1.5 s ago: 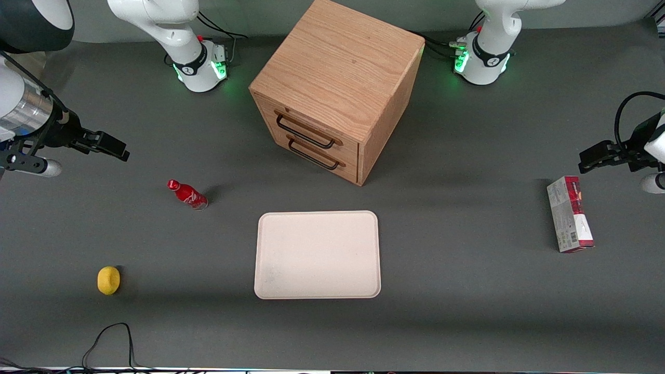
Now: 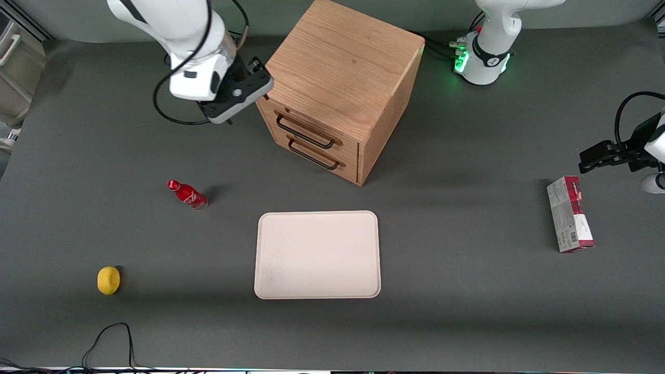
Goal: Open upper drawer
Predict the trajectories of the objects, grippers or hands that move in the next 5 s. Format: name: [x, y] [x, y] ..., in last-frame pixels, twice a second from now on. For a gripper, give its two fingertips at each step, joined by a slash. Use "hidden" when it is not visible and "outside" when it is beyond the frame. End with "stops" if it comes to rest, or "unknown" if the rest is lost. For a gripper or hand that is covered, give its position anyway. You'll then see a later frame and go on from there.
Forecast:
upper wooden drawer with black handle: [327, 95] [327, 95] [327, 95] [327, 95] [326, 96] [320, 106] [310, 123] [298, 141] [289, 157] [283, 166] [283, 166]
gripper: [232, 120]/[265, 98] [271, 130]/[294, 102] [283, 147]/[301, 119] [284, 157]/[300, 127] [284, 162]/[299, 134] [281, 170]/[295, 141] [260, 195]/[275, 166] [246, 215]/[262, 185] [232, 230]/[251, 201] [205, 243]/[229, 214] [116, 218]/[154, 198]

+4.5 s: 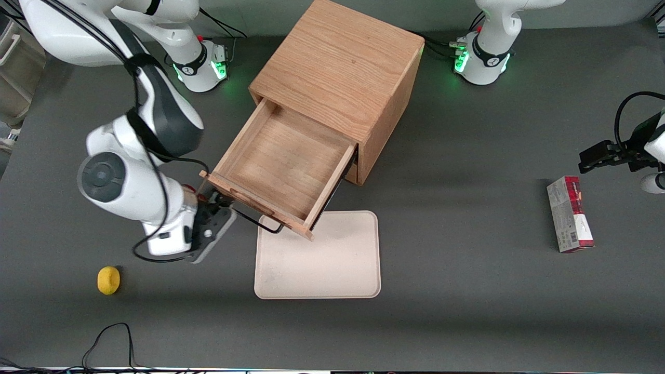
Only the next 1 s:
gripper: [205, 243]/[229, 214] [116, 218]/[154, 198] [81, 156]/[121, 153]

